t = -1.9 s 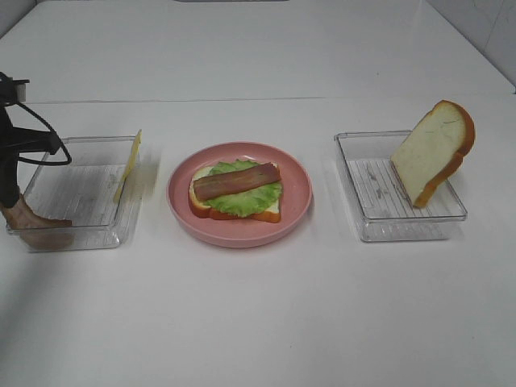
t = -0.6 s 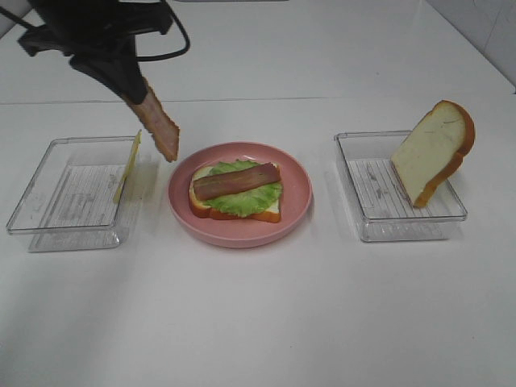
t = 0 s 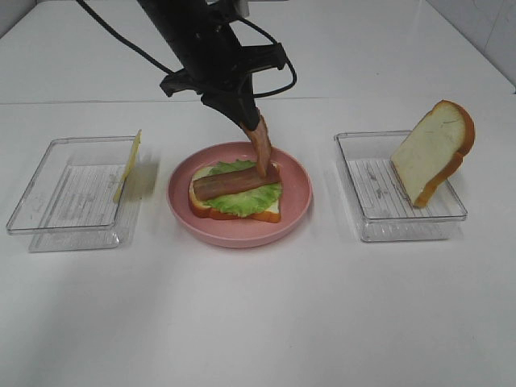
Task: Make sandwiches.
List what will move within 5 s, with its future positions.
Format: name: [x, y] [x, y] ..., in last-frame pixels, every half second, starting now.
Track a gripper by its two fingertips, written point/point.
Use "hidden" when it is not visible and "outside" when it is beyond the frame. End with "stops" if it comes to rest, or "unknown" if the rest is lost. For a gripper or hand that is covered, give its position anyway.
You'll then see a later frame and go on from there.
bacon strip: [259, 142] [295, 152] [270, 166] [251, 173] [235, 178] [230, 177] [226, 180] stops
left gripper: [252, 131]/[256, 127] [284, 135]/[289, 131] [267, 148]/[272, 145] [238, 158]/[243, 155] [203, 168]/[208, 165] [197, 167]/[204, 165] [170, 163]/[217, 171] [157, 113]/[219, 122] [92, 118]/[157, 127] [87, 143]/[149, 153] [90, 160]/[148, 170]

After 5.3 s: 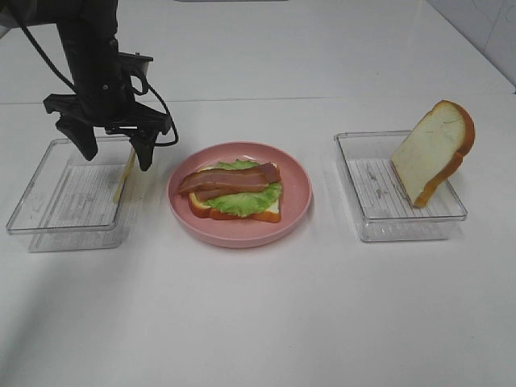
yellow cheese slice: [127, 166] [124, 167] [122, 165] [128, 141] [158, 87] [207, 98] [236, 136] [253, 162] [238, 171] [236, 178] [233, 181]
left gripper: [90, 160]/[145, 171] [103, 164]/[131, 170] [119, 168]/[123, 166] [123, 147]/[128, 145] [148, 91]/[152, 87] [199, 103]/[204, 98] [230, 138]/[235, 133] [245, 164]/[249, 159] [225, 174]/[230, 169] [225, 182]/[230, 177] [180, 169]/[237, 161]

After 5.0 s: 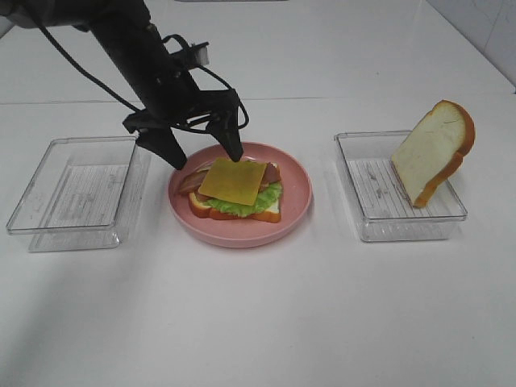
left gripper: [180, 169]/[237, 161] [66, 59]/[133, 71] outside outside outside outside outside outside outside outside outside
right gripper: outside outside outside outside outside outside outside outside [468, 101]/[514, 110] [454, 96]/[514, 103] [443, 109]/[502, 119]

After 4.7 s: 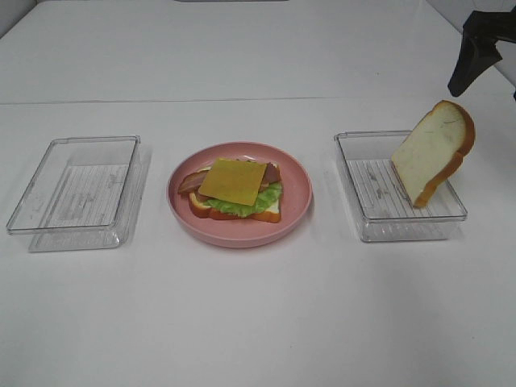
white bread slice: [434, 153] [434, 153] [434, 153] [431, 154] [432, 156] [435, 82] [346, 102] [250, 129] [232, 153] [233, 163] [235, 169]
right gripper: [453, 96]/[514, 103] [438, 116]/[495, 127] [422, 136]/[473, 152] [437, 143]/[450, 146] [437, 144]/[451, 148] [445, 69]/[456, 76] [357, 89]/[368, 99] [262, 117]/[274, 130] [242, 141]/[254, 153] [242, 151]/[254, 164] [248, 154]/[267, 169]

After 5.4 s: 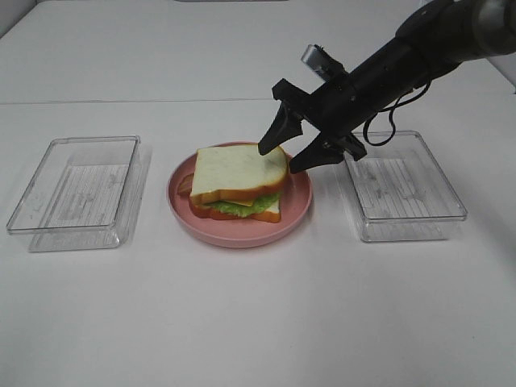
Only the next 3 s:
right gripper: [260, 152]/[291, 171] [318, 114]/[376, 124] [407, 99]/[450, 107] [508, 101]/[512, 111] outside outside outside

